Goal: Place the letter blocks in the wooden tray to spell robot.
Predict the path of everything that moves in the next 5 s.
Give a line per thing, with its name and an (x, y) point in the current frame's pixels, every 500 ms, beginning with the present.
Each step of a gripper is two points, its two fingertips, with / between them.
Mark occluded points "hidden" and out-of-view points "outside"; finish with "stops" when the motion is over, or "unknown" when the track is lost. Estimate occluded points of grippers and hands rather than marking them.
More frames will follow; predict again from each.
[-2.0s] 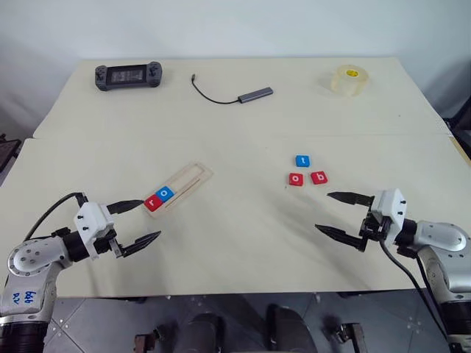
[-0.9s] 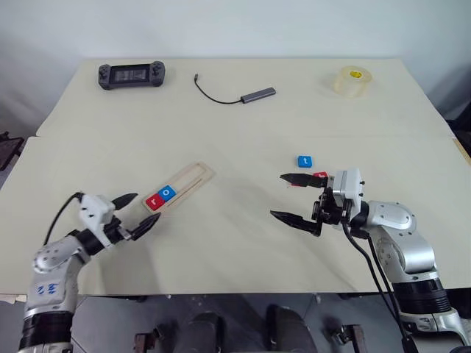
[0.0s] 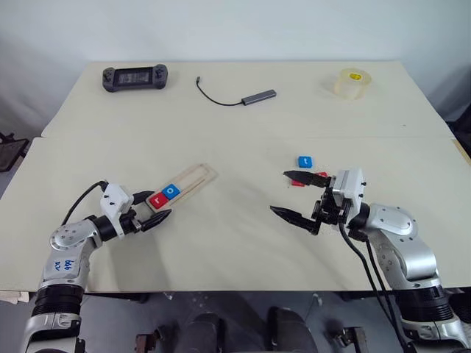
wooden tray: (182, 189) (256, 215) (261, 216) (259, 216) (258, 216) (260, 217) (259, 217) stops
red letter r block: (158, 200) (227, 213) (233, 214) (231, 213) (230, 214) (232, 214) (230, 214) stops
blue letter o block: (171, 192) (244, 212) (248, 214) (247, 213) (246, 214) (247, 214) (246, 214) stops
red letter b block: (322, 178) (325, 179) (325, 179) (324, 179) (323, 179) (326, 179) (324, 179) (322, 178) (325, 192) (328, 207) (327, 211)
left gripper: (155, 192)/(172, 210) (230, 201)/(233, 230) (233, 200)/(234, 232) (195, 198)/(202, 229) (197, 205)/(204, 238) (197, 202)/(206, 235) (197, 199)/(208, 233) (199, 196)/(210, 230) (206, 195)/(215, 229) (213, 195)/(220, 228) (213, 195)/(220, 228)
right gripper: (283, 173)/(269, 206) (339, 202)/(321, 233) (360, 216)/(337, 243) (403, 227)/(371, 245) (364, 157)/(336, 173) (342, 170)/(318, 184) (335, 171)/(316, 182) (329, 172)/(315, 181) (338, 185)/(319, 194) (348, 197)/(324, 207) (348, 196)/(327, 215)

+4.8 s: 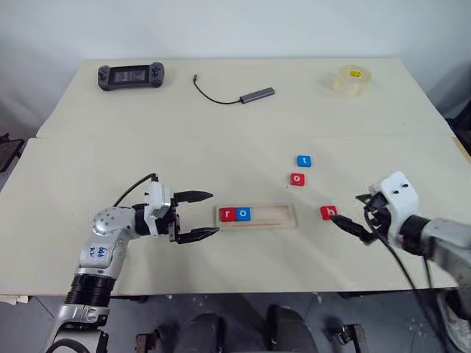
red letter b block: (329, 213) (323, 208) (318, 203) (283, 206) (262, 212) (258, 213) (261, 213) (262, 214) (261, 214) stops
left gripper: (213, 195)/(220, 229) (212, 194)/(219, 228) (210, 193)/(218, 228) (207, 197)/(216, 231) (205, 199)/(215, 233) (207, 198)/(218, 232) (207, 198)/(218, 232) (212, 196)/(222, 231) (210, 194)/(220, 227) (204, 190)/(215, 223) (204, 192)/(216, 224)
right gripper: (355, 197)/(330, 215) (338, 196)/(323, 213) (321, 194)/(316, 211) (282, 198)/(281, 215) (263, 196)/(263, 221) (280, 201)/(278, 221) (269, 210)/(269, 213) (292, 201)/(290, 208) (328, 192)/(315, 204) (372, 182)/(343, 201) (341, 167)/(316, 184)

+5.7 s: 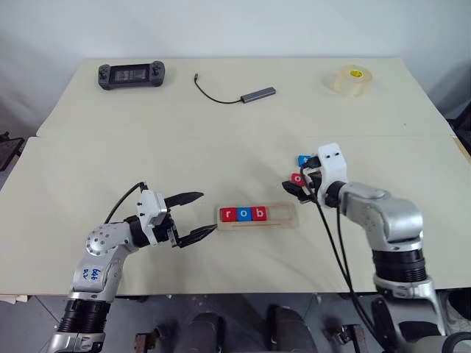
red letter o block: (298, 179) (308, 190) (320, 204) (333, 217) (333, 217) (334, 217) (335, 217) (324, 214) (286, 208) (276, 208) (273, 211)
left gripper: (204, 194)/(218, 225) (207, 194)/(219, 226) (210, 193)/(221, 226) (213, 192)/(222, 227) (213, 194)/(221, 229) (211, 196)/(220, 232) stops
right gripper: (302, 166)/(282, 183) (313, 176)/(294, 192) (333, 187)/(312, 203) (352, 197)/(329, 213) (335, 201)/(329, 226) (331, 202)/(331, 227) (326, 204)/(333, 227) (320, 206)/(324, 223) (283, 199)/(285, 216) (278, 198)/(279, 211) (283, 196)/(283, 205)

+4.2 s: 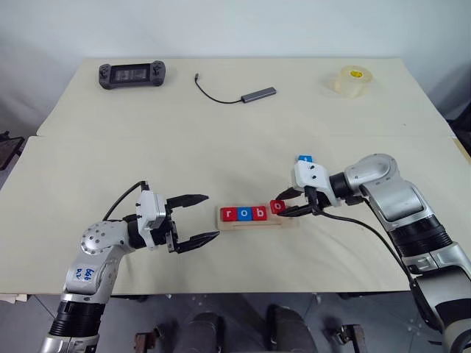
blue letter t block: (305, 161) (304, 161) (304, 161) (305, 161) (307, 162) (307, 162) (303, 160) (302, 160) (313, 178) (324, 196) (329, 205)
left gripper: (209, 196)/(220, 232) (209, 196)/(220, 232) (208, 195)/(220, 230) (209, 195)/(221, 229) (208, 195)/(220, 228) (206, 194)/(217, 226) (205, 192)/(216, 224) (202, 197)/(214, 230) (206, 196)/(217, 230) stops
right gripper: (275, 199)/(277, 215) (280, 197)/(281, 209) (278, 198)/(278, 204) (271, 198)/(271, 200) (303, 197)/(299, 203) (353, 193)/(337, 206) (344, 174)/(320, 190) (305, 153)/(293, 160) (316, 172)/(301, 179) (326, 191)/(309, 198) (334, 199)/(321, 213)

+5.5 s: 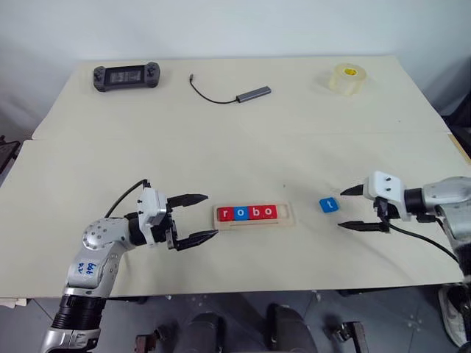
blue letter t block: (329, 204) (324, 204) (301, 201) (287, 207) (287, 208) (289, 209) (289, 212) (289, 213) (289, 213) (289, 213) (285, 212)
left gripper: (208, 196)/(219, 231) (213, 204)/(222, 240) (212, 202)/(221, 237) stops
right gripper: (340, 194)/(337, 224) (326, 194)/(325, 214) (303, 193)/(303, 210) (289, 199)/(290, 215) (289, 200)/(291, 216) (290, 200)/(293, 216) (288, 197)/(292, 224) (290, 203)/(293, 224) (294, 212)/(295, 222) (298, 216)/(298, 219) (295, 213)/(295, 216)

